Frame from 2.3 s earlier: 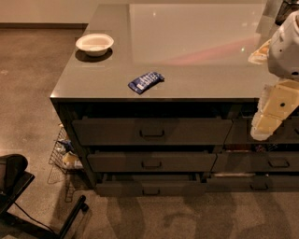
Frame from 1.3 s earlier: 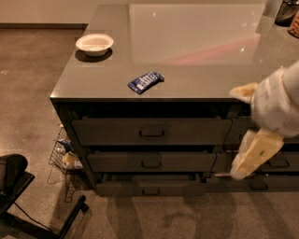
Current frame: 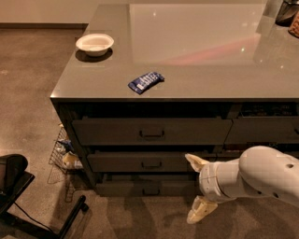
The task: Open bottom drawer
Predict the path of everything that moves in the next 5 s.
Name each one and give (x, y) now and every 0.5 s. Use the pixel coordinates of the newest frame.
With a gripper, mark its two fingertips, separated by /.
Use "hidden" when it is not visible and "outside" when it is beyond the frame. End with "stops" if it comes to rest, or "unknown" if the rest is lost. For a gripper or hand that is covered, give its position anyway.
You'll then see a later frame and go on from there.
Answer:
white gripper with tan fingers: (186, 155)/(189, 221) (184, 159)/(185, 220) (182, 162)/(181, 218) (180, 165)/(179, 216) (179, 168)/(178, 212) (180, 170)/(179, 214) (178, 171)/(178, 215) (180, 171)/(182, 212) (184, 172)/(186, 211) (184, 176)/(189, 214) (181, 179)/(186, 211)

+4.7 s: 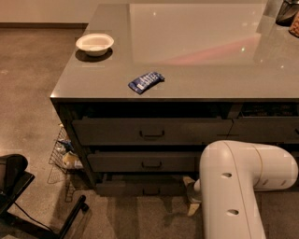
dark gray drawer with metal handle: (151, 185) (151, 185) (151, 185) (151, 185) (151, 186) (151, 186) (151, 187) (151, 187) (151, 188) (151, 189) (151, 192)
white gripper with tan fingers: (184, 177)/(189, 215) (179, 180)/(184, 208) (177, 181)/(180, 200) (176, 180)/(178, 194) (176, 181)/(178, 194) (176, 181)/(178, 193) (176, 181)/(178, 193) (176, 182)/(178, 193) (177, 183)/(178, 194) (177, 185)/(179, 195) (180, 190)/(181, 197)

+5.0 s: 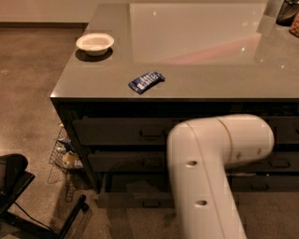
white gripper with tan fingers: (180, 190)/(181, 197) (181, 190)/(182, 197) (182, 190)/(183, 196) (183, 190)/(184, 196) (183, 190)/(185, 196) (184, 190)/(186, 196) (187, 190)/(189, 196) stops

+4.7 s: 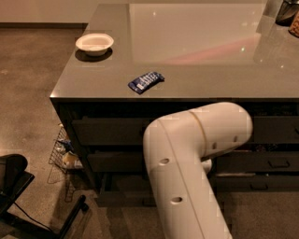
dark gray drawer with metal handle: (151, 192) (151, 192) (151, 192) (151, 192) (151, 192) (151, 192) (151, 193) (151, 197) (151, 205) (152, 210) (152, 211)
white gripper with tan fingers: (186, 189)/(188, 195) (186, 189)/(188, 195) (186, 188)/(188, 194) (185, 187)/(187, 193) (184, 187)/(186, 193) (183, 189)/(185, 195) (182, 192)/(184, 198) (182, 199)/(184, 204) (181, 213)/(183, 217) (180, 222)/(182, 227) (178, 223)/(180, 228)

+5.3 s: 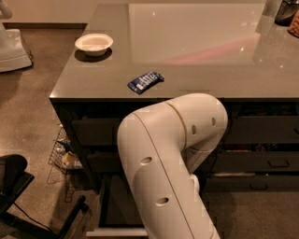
white gripper with tan fingers: (179, 224)/(181, 228) (179, 224)/(181, 229) (180, 224)/(182, 229) (179, 224)/(181, 229) (178, 225)/(180, 230) (176, 225)/(178, 230) (174, 225)/(177, 230) (172, 221)/(175, 225) (171, 217)/(174, 221) (170, 216)/(174, 220) (171, 223)/(175, 227)

